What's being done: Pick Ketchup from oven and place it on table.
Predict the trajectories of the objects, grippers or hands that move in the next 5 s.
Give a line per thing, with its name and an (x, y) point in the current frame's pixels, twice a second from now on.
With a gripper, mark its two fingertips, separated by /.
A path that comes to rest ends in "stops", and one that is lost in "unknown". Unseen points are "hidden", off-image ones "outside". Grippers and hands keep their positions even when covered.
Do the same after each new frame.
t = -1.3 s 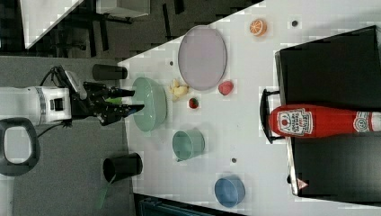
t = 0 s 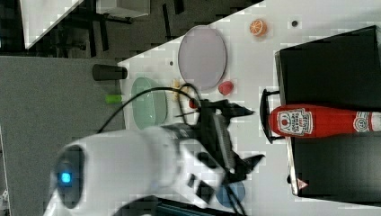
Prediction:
red ketchup bottle: (324, 121) (324, 121) (325, 122) (322, 124) (272, 121) (178, 105) (168, 107) (223, 123) (227, 120) (231, 116) (232, 115)
black two-finger gripper: (254, 112)/(264, 156) (286, 104)/(292, 146) (301, 104)/(305, 141) (298, 110)/(300, 139) (250, 108)/(253, 138) (163, 100)/(173, 121) (157, 105)/(169, 121) (210, 117)/(219, 133) (182, 98)/(195, 117) (155, 80)/(171, 100) (140, 77)/(157, 99)

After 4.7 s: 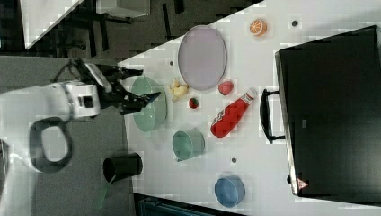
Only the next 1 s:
black two-finger gripper: (143, 72)/(161, 93) (138, 81)/(154, 104) (134, 91)/(146, 114)

